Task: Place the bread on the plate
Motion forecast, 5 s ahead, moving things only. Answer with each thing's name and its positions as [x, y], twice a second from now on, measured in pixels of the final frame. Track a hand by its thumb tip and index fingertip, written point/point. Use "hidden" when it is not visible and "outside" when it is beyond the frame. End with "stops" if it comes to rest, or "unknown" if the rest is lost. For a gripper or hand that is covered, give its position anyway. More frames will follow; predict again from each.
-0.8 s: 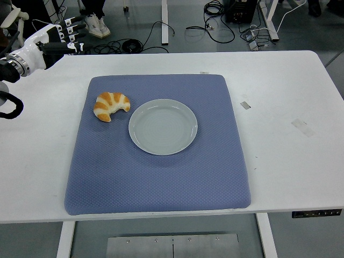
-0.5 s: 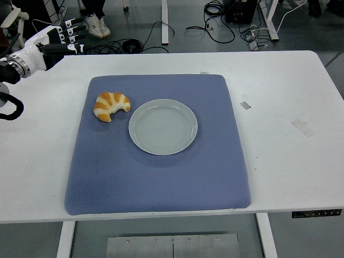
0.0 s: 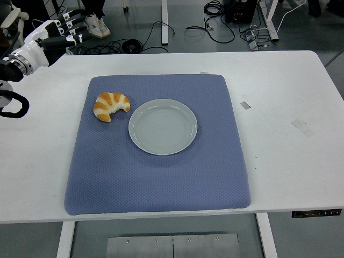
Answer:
black and white robot hand: [91, 36]/[82, 11] [87, 34]/[76, 5] [98, 56]/[91, 24] [97, 58]/[91, 26] [96, 59]/[90, 26] [98, 65]/[92, 32] [102, 81]/[100, 48] [112, 86]/[116, 51] [110, 97]/[119, 63] [107, 105]/[115, 71] [115, 111]/[122, 78]

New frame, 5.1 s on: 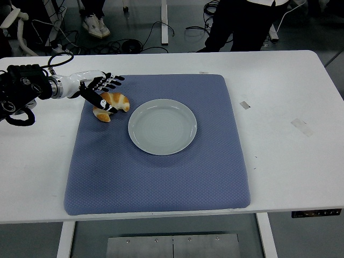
croissant: [111, 105] [111, 105] [111, 105] [111, 105] [109, 104] [114, 88] [148, 87] [163, 97] [164, 107] [163, 111] [168, 117]
black and white robot hand: [117, 112]/[125, 79] [117, 112]/[125, 86] [117, 111]/[124, 88] [115, 112]/[123, 91] [115, 104]/[122, 91] [120, 88]/[127, 74] [153, 87]/[160, 73] [168, 97]/[177, 83] [169, 108]/[179, 95] [168, 110]/[178, 94] [166, 112]/[178, 84]

